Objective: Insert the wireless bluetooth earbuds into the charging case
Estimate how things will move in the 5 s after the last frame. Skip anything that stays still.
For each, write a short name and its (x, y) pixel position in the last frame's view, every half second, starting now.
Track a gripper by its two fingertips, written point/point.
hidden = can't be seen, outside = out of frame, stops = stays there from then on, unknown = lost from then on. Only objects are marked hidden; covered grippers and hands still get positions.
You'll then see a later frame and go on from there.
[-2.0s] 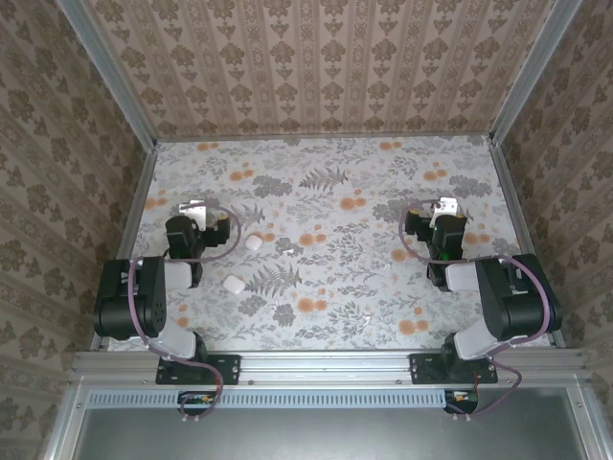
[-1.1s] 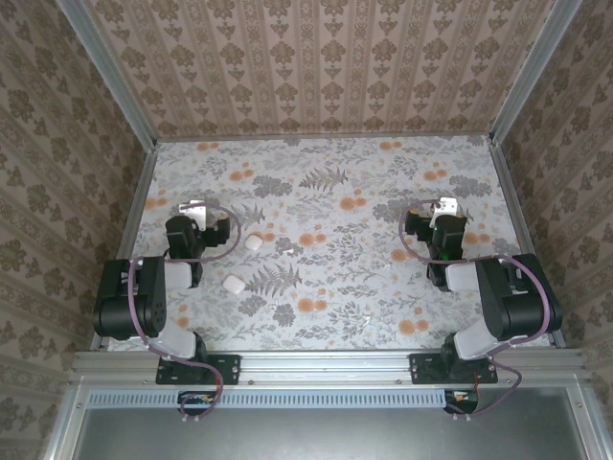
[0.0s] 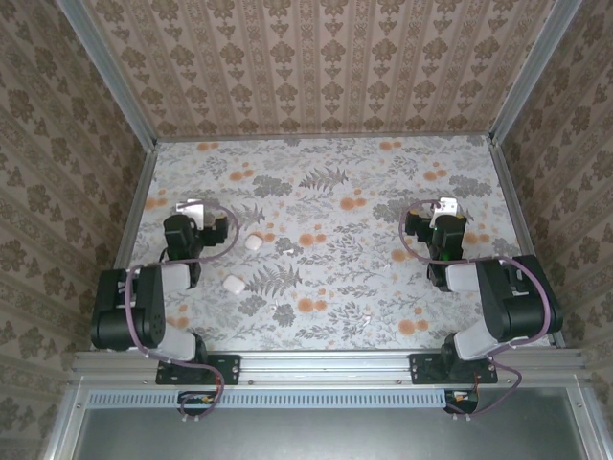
white charging case: (234, 284) (234, 284) (234, 284) (234, 284) hidden hidden hidden hidden (283, 226) (289, 228) (291, 227)
robot's left gripper: (186, 216)/(219, 217) (168, 221)/(202, 211) (197, 274)/(227, 258) (187, 283)/(210, 257) (182, 282)/(202, 254) (184, 281)/(204, 253) (190, 272)/(208, 247) (215, 250)/(229, 234) (268, 215)/(280, 212) (285, 222)/(291, 220) (289, 229)/(293, 227)
robot's right gripper: (416, 211)/(449, 215) (403, 193)/(438, 196) (309, 243)/(338, 233) (238, 287)/(259, 263) (231, 293)/(251, 268) (232, 295)/(248, 272) (244, 291)/(250, 278) (269, 268)/(276, 257) (287, 236)/(294, 224) (294, 238)/(300, 225) (296, 238)/(302, 225)

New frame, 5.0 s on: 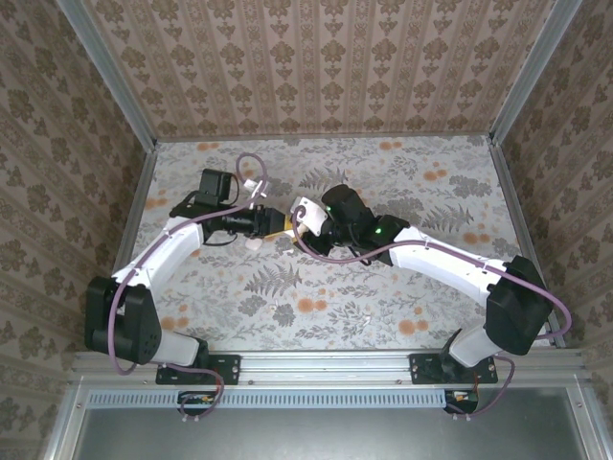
white charging case: (291, 227) (294, 213) (296, 190) (302, 185) (306, 187) (309, 196) (311, 200) (311, 198) stops
robot's left gripper: (289, 229)/(293, 227) (288, 214)/(289, 214) (291, 192)/(292, 193) (298, 184)/(299, 185) (303, 188)/(304, 190) (297, 196)/(300, 206) (306, 198)/(307, 205) (308, 197)/(310, 205) (313, 202)/(313, 206) (307, 196)/(309, 202) (308, 197)/(309, 201)
robot's right gripper: (296, 238)/(302, 225) (303, 219)/(320, 200) (303, 189)/(313, 182) (307, 182)/(312, 180) (310, 185)/(312, 183) (314, 197)/(315, 194) stops

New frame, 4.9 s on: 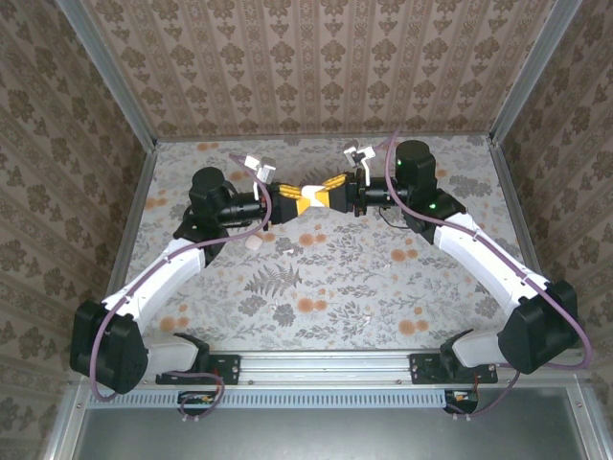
white charging case: (313, 195) (314, 195) (315, 195) (315, 195) (303, 196) (284, 198) (227, 208) (216, 218) stops
white earbud: (274, 307) (274, 307) (274, 307) (274, 307) (274, 307) (274, 307) (274, 307) hidden hidden hidden (270, 286)
robot's left gripper: (308, 197)/(309, 201) (308, 196)/(309, 201) (310, 197)/(311, 202) (309, 198)/(310, 200) (308, 206)/(308, 208) (278, 205)/(280, 207) (224, 217)/(227, 218) (213, 227)/(216, 227) stops
robot's right gripper: (317, 195)/(319, 191) (318, 194)/(319, 191) (318, 194)/(319, 191) (318, 192)/(323, 186) (321, 183)/(328, 179) (329, 187)/(338, 186) (290, 275)/(301, 270) (265, 301)/(268, 298) (262, 319)/(264, 317) (274, 314)/(275, 312) (296, 284)/(298, 283)

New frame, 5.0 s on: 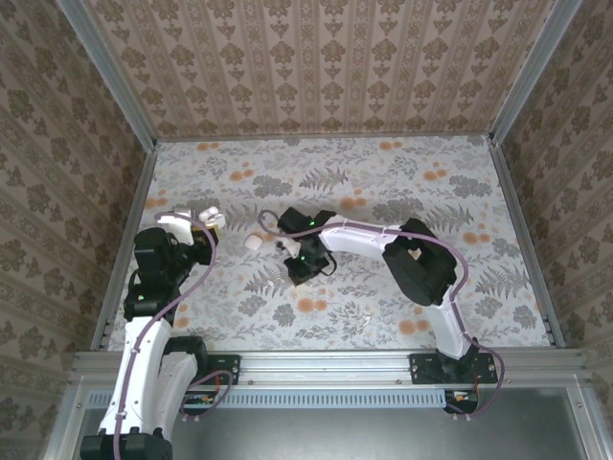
white charging case: (212, 218) (212, 219) (212, 221) (211, 222) (209, 222) (208, 223) (206, 225) (207, 224) (211, 222) (221, 220) (261, 223)
white earbud: (270, 286) hidden hidden hidden hidden (263, 287) hidden hidden hidden (283, 281) (307, 265)
robot's left gripper: (210, 227)/(213, 228) (210, 228)/(213, 228) (210, 231)/(213, 231) (209, 230)/(212, 231) (208, 230)/(211, 230) (206, 232)/(209, 232) (206, 234)/(209, 234) (205, 234)/(208, 234) (206, 234)/(208, 234) (218, 229)/(221, 229) (258, 232)/(260, 234)
robot's right gripper: (297, 283)/(299, 282) (271, 290)/(276, 288) (265, 298)/(273, 295) (269, 273)/(278, 272) (265, 289)/(272, 288) (251, 285)/(258, 283) (261, 292)/(269, 281) (256, 293)/(262, 279) (263, 289)/(265, 283) (278, 279)/(279, 277) (311, 255)/(312, 254)

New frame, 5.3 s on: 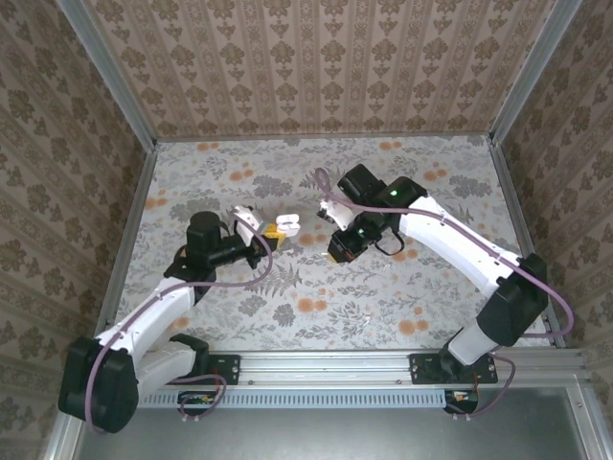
white charging case: (288, 225) (312, 232) (310, 231) (289, 213) (210, 222) hidden hidden hidden hidden hidden hidden
white earbud: (326, 254) (325, 240) (317, 234) (293, 213) hidden hidden hidden hidden (160, 281) hidden hidden
robot's left gripper: (280, 231)/(282, 234) (303, 237)/(304, 240) (301, 236)/(303, 239) (281, 219)/(283, 222) (203, 223)/(206, 223) (149, 269)/(152, 267) (141, 280)/(143, 278) (175, 265)/(178, 264) (145, 272)/(148, 271) (149, 281)/(151, 280) (160, 272)/(163, 271)
robot's right gripper: (333, 257)/(334, 257) (332, 248)/(333, 248) (332, 246)/(333, 245) (327, 233)/(334, 227) (311, 231)/(322, 226) (297, 233)/(308, 228) (291, 233)/(302, 230) (298, 241)/(309, 237) (305, 247)/(315, 244) (302, 250)/(313, 247) (306, 255)/(317, 252)

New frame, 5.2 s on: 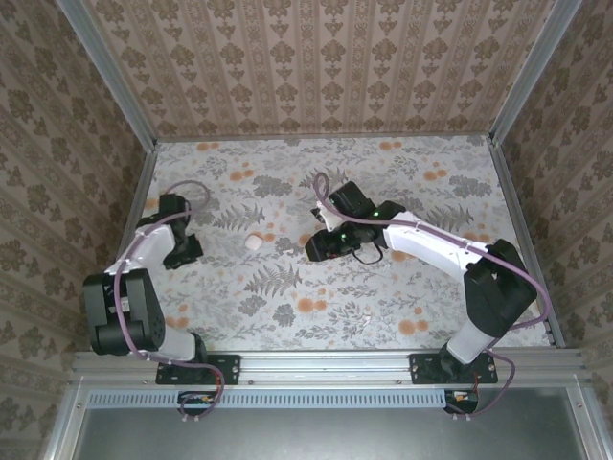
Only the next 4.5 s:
white earbud: hidden (215, 258) (230, 263) (240, 265) hidden hidden hidden hidden hidden hidden
robot's left gripper: (184, 261)/(187, 260) (183, 248)/(186, 247) (218, 252)/(221, 251) (221, 241)/(224, 240) (175, 242)/(178, 241) (181, 240)/(183, 238) (182, 240)/(184, 238) (182, 240)/(185, 238) (197, 239)/(199, 237) (255, 224)/(257, 225)
robot's right gripper: (309, 255)/(319, 252) (310, 257)/(322, 254) (310, 258)/(321, 256) (294, 261)/(305, 257) (232, 265)/(241, 257) (230, 270)/(237, 262) (231, 271)/(238, 263) (236, 265)/(241, 261) (258, 264)/(260, 262) (304, 221)/(307, 221)

